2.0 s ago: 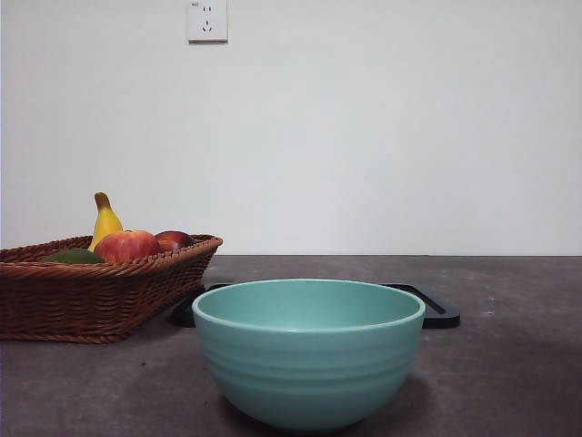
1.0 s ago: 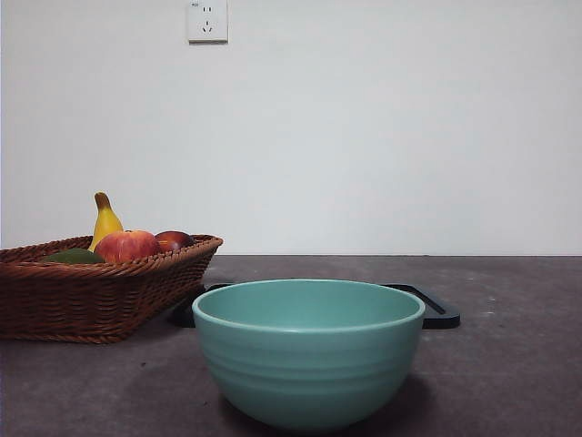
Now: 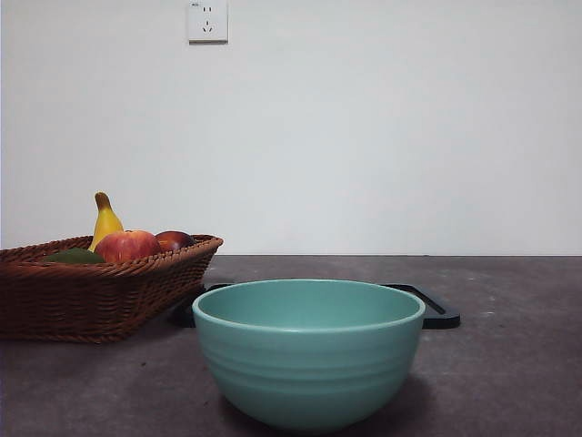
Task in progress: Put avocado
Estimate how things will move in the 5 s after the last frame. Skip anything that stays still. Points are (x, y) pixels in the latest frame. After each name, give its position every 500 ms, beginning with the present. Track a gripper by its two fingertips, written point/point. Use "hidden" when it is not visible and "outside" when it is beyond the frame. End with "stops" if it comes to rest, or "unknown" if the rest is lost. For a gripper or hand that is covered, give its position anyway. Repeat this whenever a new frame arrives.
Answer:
green avocado: (73, 271) (73, 271) (73, 271) (73, 271) (71, 271) (68, 271) (62, 268) (87, 205) (185, 121) (289, 255) (306, 324)
left gripper: outside (0, 67)/(19, 43) (12, 155)/(70, 138) (30, 228)/(101, 221) (44, 262)/(109, 260) (44, 271)/(99, 271) (43, 269)/(92, 274) (70, 193)/(121, 202) (159, 116)/(226, 106) (269, 238)/(338, 240) (288, 308)/(354, 323)

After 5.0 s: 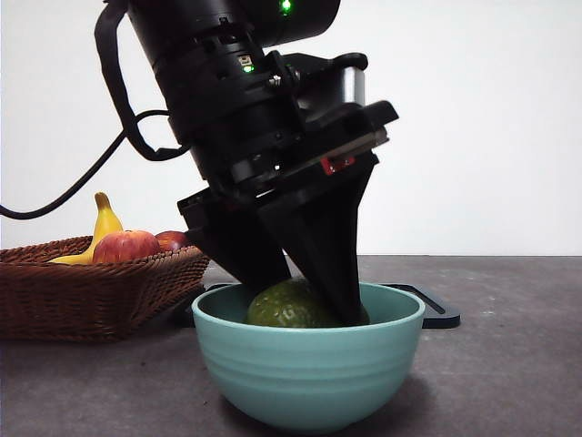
green avocado: (306, 327) (322, 340) (322, 339) (322, 339) (322, 339) (322, 339) (324, 338) (326, 330) (313, 268) (310, 232) (308, 270)
teal bowl: (308, 351) (308, 351) (308, 351) (308, 351) (308, 351) (308, 351) (310, 350) (312, 342) (301, 278) (303, 237) (303, 274)
left gripper: (289, 310)/(355, 326) (277, 320)/(358, 330) (253, 131)/(315, 100) (39, 76)/(102, 46) (0, 91)/(27, 59) (0, 96)/(20, 64) stops
right gripper: outside outside outside (536, 12)/(580, 84) (446, 107)/(499, 165) (360, 240)/(414, 259) (345, 304)/(380, 305) (358, 310)/(371, 309) (348, 254)/(359, 253) (342, 224)/(352, 225) (349, 220)/(364, 221)

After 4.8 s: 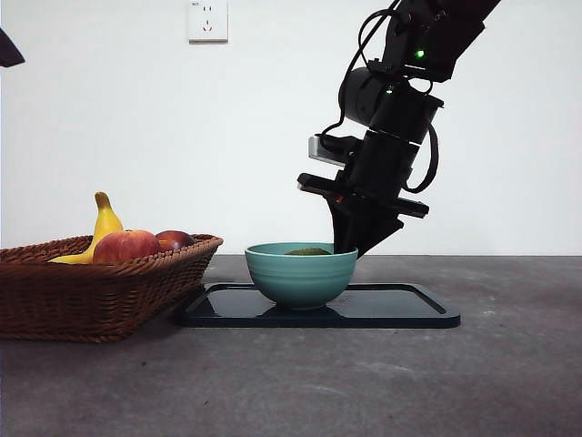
left gripper: (0, 95)/(22, 63) (0, 95)/(21, 63) (0, 96)/(21, 64) (0, 94)/(23, 63) (0, 92)/(26, 60) (0, 52)/(34, 21) (0, 41)/(36, 9) outside outside outside outside
right gripper: (338, 262)/(348, 262) (363, 168)/(382, 171) outside (523, 0)/(558, 6) outside outside outside outside outside outside outside

